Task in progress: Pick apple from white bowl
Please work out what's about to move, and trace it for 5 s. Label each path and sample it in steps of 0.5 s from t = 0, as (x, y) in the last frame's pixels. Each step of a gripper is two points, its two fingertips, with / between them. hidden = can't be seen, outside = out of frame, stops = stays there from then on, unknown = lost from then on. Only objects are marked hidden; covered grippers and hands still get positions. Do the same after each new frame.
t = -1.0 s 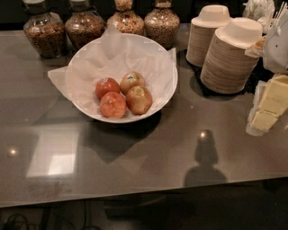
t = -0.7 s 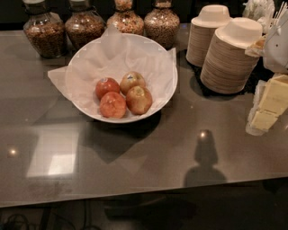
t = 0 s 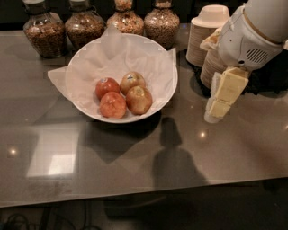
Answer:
robot gripper with yellow fingers: (211, 119)/(201, 46) (206, 118)/(196, 45) (203, 117)/(194, 44) (180, 108)/(177, 39) (167, 106)/(167, 41) (158, 105)/(159, 46) (151, 103)/(154, 55) (146, 103)/(150, 64) (144, 104)/(148, 74) (142, 108)/(146, 77) (138, 111)/(143, 80)

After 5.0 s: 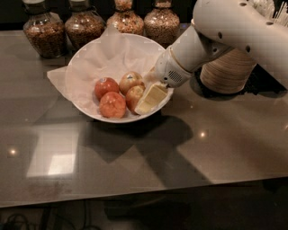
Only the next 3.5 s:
red-yellow apple: (138, 100) (137, 100) (137, 100) (137, 100) (136, 97) (135, 91) (134, 79) (130, 69)
yellowish apple with sticker: (132, 84) (127, 84) (125, 84) (125, 85) (127, 85) (130, 86) (131, 88) (132, 88)
red apple with sticker: (107, 89) (102, 89) (101, 89) (101, 89) (103, 90) (106, 91) stops
robot gripper with yellow fingers: (138, 111)/(143, 80) (134, 111)/(138, 84) (133, 111)/(135, 86) (132, 111)/(135, 88) (132, 107)/(134, 84) (131, 101)/(133, 79) (131, 88)/(131, 66) (130, 79)/(127, 54)

